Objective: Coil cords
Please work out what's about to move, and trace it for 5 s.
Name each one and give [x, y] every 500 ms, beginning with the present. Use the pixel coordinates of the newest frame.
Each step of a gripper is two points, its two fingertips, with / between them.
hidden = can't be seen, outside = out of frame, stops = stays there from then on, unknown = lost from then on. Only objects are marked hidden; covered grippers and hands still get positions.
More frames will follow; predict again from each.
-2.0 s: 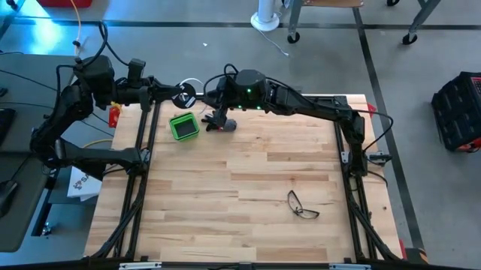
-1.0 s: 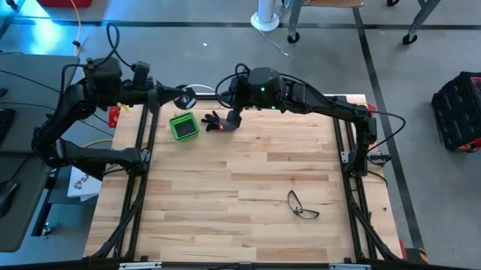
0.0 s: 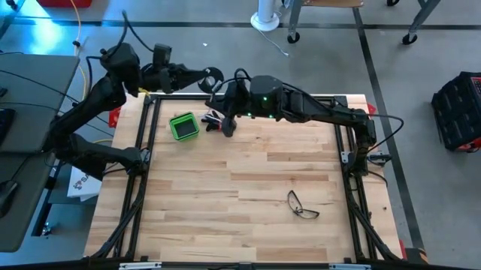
black round spool: [210, 80] [212, 84] [210, 85] [199, 81] [187, 77] [178, 73] [179, 73] [180, 73] [184, 71] [199, 93] [201, 110]
white cord: [214, 92] [214, 94] [213, 95] [208, 91] [202, 87] [198, 83] [198, 84] [199, 84] [199, 87] [207, 103] [204, 113]
robot's left gripper: [206, 73]/[206, 73] [210, 84]/[210, 84] [209, 81]/[209, 81] [195, 73]/[195, 73] [179, 65]/[179, 65] [172, 65]/[172, 65] [172, 65]/[172, 65] [174, 65]/[174, 65] [178, 63]/[178, 63] [195, 83]/[195, 83] [199, 100]/[199, 100]
robot's right gripper: [206, 104]/[206, 104] [201, 106]/[201, 105] [197, 114]/[199, 106] [197, 113]/[199, 106] [199, 108]/[202, 101] [202, 108]/[205, 101] [200, 114]/[202, 107] [200, 115]/[201, 108] [197, 118]/[197, 118] [185, 126]/[185, 126] [184, 129]/[184, 129]

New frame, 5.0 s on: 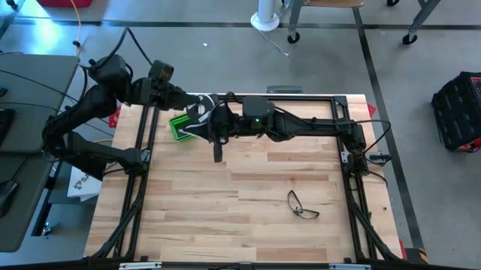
black round spool: [201, 110] [196, 120] [192, 129] [192, 133] [190, 136] [181, 130] [175, 117] [175, 102] [178, 93] [182, 84] [182, 80]
white cord: [204, 113] [199, 118] [194, 122] [192, 122] [189, 122] [185, 116] [184, 108] [184, 102] [186, 98] [189, 93] [193, 87]
robot's left gripper: [199, 100]/[199, 100] [202, 112]/[202, 112] [192, 118]/[192, 118] [200, 124]/[200, 124] [191, 129]/[191, 129] [179, 126]/[179, 126] [176, 111]/[176, 111] [170, 93]/[170, 93] [179, 85]/[179, 85] [179, 77]/[179, 77] [180, 74]/[180, 74]
robot's right gripper: [184, 129]/[184, 129] [184, 124]/[184, 124] [184, 118]/[184, 118] [185, 114]/[185, 114] [187, 103]/[187, 103] [190, 101]/[190, 101] [192, 104]/[192, 104] [192, 105]/[192, 105] [192, 108]/[192, 108] stops

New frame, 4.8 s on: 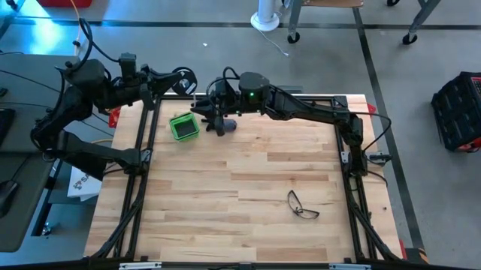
black round spool: [183, 81] [181, 78] [169, 80] [162, 86] [157, 90] stops
white cord: [191, 90] [197, 82] [190, 81] [186, 84] [181, 87] [178, 90] stops
robot's left gripper: [180, 74]/[180, 74] [178, 71]/[178, 71] [166, 74]/[166, 74] [162, 84]/[162, 84] [156, 86]/[156, 86] [154, 88]/[154, 88] [160, 91]/[160, 91] [157, 90]/[157, 90] stops
robot's right gripper: [191, 109]/[192, 106] [192, 110]/[192, 107] [192, 112]/[192, 109] [193, 115]/[194, 112] [193, 115]/[194, 112] [193, 115]/[194, 111] [192, 109]/[193, 104] [193, 105]/[194, 100] [193, 103]/[194, 98] [193, 103]/[194, 98] [193, 96]/[195, 91]

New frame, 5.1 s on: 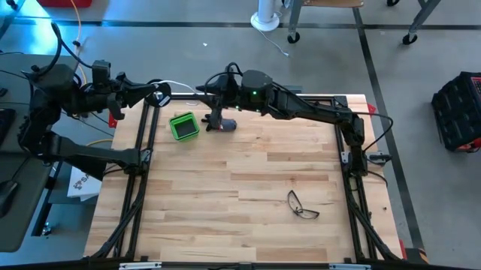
black round spool: [158, 93] [158, 93] [159, 92] [164, 90] [178, 88] [181, 92] [171, 98] [170, 91] [175, 73] [178, 72] [187, 80]
white cord: [177, 89] [177, 88] [178, 88] [181, 89] [186, 93] [186, 95] [180, 95] [180, 92] [183, 91] [184, 94] [189, 97]
robot's left gripper: [158, 87]/[158, 87] [158, 87]/[158, 87] [159, 86]/[159, 86] [159, 84]/[159, 84] [182, 81]/[182, 81] [180, 85]/[180, 85] [165, 82]/[165, 82] [168, 85]/[168, 85] [171, 62]/[171, 62] [172, 57]/[172, 57] [186, 67]/[186, 67]
robot's right gripper: [194, 96]/[196, 90] [195, 99]/[198, 93] [196, 98]/[197, 95] [197, 101]/[197, 100] [189, 117]/[189, 117] [189, 113]/[189, 113] [191, 113]/[191, 113] [192, 106]/[192, 106] [189, 119]/[189, 119] [187, 126]/[187, 126] [183, 124]/[183, 124]

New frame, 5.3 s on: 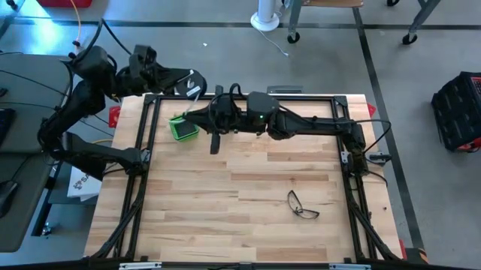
black round spool: [192, 85] [193, 97] [194, 109] [194, 100] [193, 94] [192, 92] [192, 90] [194, 92] [196, 95] [197, 96] [197, 100]
white cord: [192, 97] [192, 104] [192, 112] [195, 106] [196, 102] [196, 100] [196, 99] [198, 100] [200, 101] stops
robot's left gripper: [190, 72]/[190, 72] [194, 84]/[194, 84] [196, 95]/[196, 95] [194, 86]/[194, 86] [192, 81]/[192, 81] [191, 80]/[191, 80] [191, 78]/[191, 78] [190, 77]/[190, 77] [201, 88]/[201, 88] [195, 82]/[195, 82] [199, 83]/[199, 83]

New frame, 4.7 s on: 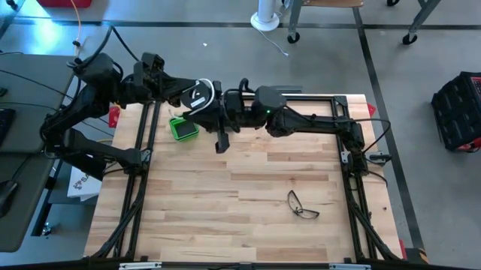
black round spool: [197, 95] [198, 104] [198, 113] [191, 121] [184, 121] [181, 115] [180, 101] [182, 88] [186, 83] [190, 79] [190, 78]
white cord: [202, 98] [203, 105] [203, 112] [192, 114] [185, 111] [183, 106] [184, 95] [186, 86] [189, 84] [191, 81] [191, 80]
robot's left gripper: [195, 83]/[195, 83] [201, 87]/[201, 87] [199, 100]/[199, 100] [196, 108]/[196, 108] [182, 107]/[182, 107] [182, 105]/[182, 105] [179, 92]/[179, 92] [186, 86]/[186, 86] [184, 77]/[184, 77] [192, 76]/[192, 76] [192, 73]/[192, 73]
robot's right gripper: [184, 114]/[184, 114] [182, 111]/[182, 111] [184, 104]/[184, 104] [185, 97]/[185, 97] [185, 95]/[185, 95] [190, 95]/[190, 95] [195, 90]/[195, 90] [197, 89]/[197, 89] [200, 93]/[200, 93] stops

